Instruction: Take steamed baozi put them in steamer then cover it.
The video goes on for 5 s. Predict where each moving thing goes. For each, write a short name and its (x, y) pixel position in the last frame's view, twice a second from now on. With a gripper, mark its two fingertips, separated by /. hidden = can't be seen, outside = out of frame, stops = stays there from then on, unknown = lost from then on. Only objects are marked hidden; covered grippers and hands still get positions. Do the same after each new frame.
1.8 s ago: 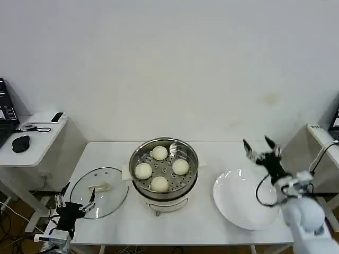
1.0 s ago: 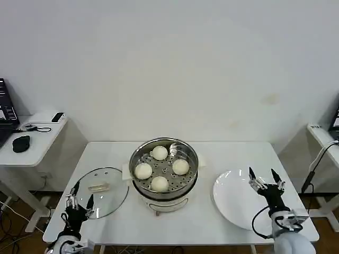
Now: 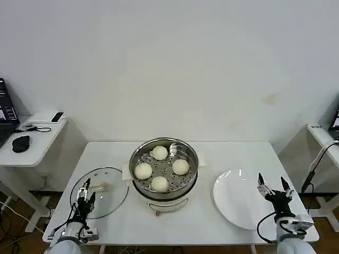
glass lid with cream handle: (100, 193) (100, 193) (100, 193) (100, 193) (100, 193) (100, 193) (98, 192) (92, 188) (84, 180) (90, 168) (118, 167)
robot's left gripper: (93, 181)/(98, 193) (93, 177)/(97, 188) (94, 174)/(98, 186) (96, 172)/(101, 183) (96, 170)/(101, 181) (98, 176)/(98, 176) (99, 178)/(99, 178) (92, 174)/(92, 174) (82, 164)/(82, 164) (88, 150)/(88, 150) (118, 148)/(118, 148)
robot's right gripper: (263, 171)/(282, 175) (263, 172)/(282, 176) (265, 174)/(284, 178) (266, 176)/(284, 180) (265, 177)/(284, 181) (264, 178)/(283, 182) (263, 179)/(282, 182) (264, 175)/(283, 179) (263, 175)/(282, 178) (264, 174)/(283, 178) (265, 172)/(285, 175)

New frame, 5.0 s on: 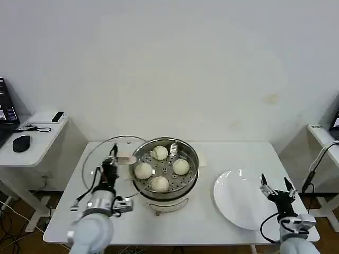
glass lid with cream handle: (118, 167) (146, 166) (160, 164) (164, 164) stops
robot's left gripper: (118, 148)/(118, 148) (144, 147)/(144, 147) (159, 143)/(159, 143) (164, 145)/(164, 145) (163, 146)/(163, 146) (164, 147)/(164, 147) (163, 142)/(165, 155) (163, 141)/(165, 155) (165, 142)/(168, 156) (164, 142)/(168, 157) (156, 146)/(161, 161)

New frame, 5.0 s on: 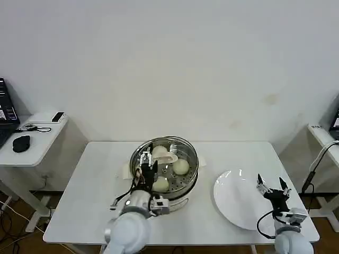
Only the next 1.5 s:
robot's left gripper: (156, 146)/(161, 161) (126, 146)/(138, 161) (93, 166)/(113, 175) (84, 185)/(104, 190)
robot's right gripper: (262, 172)/(281, 175) (255, 172)/(273, 174) (245, 176)/(263, 177) (238, 178)/(256, 179)

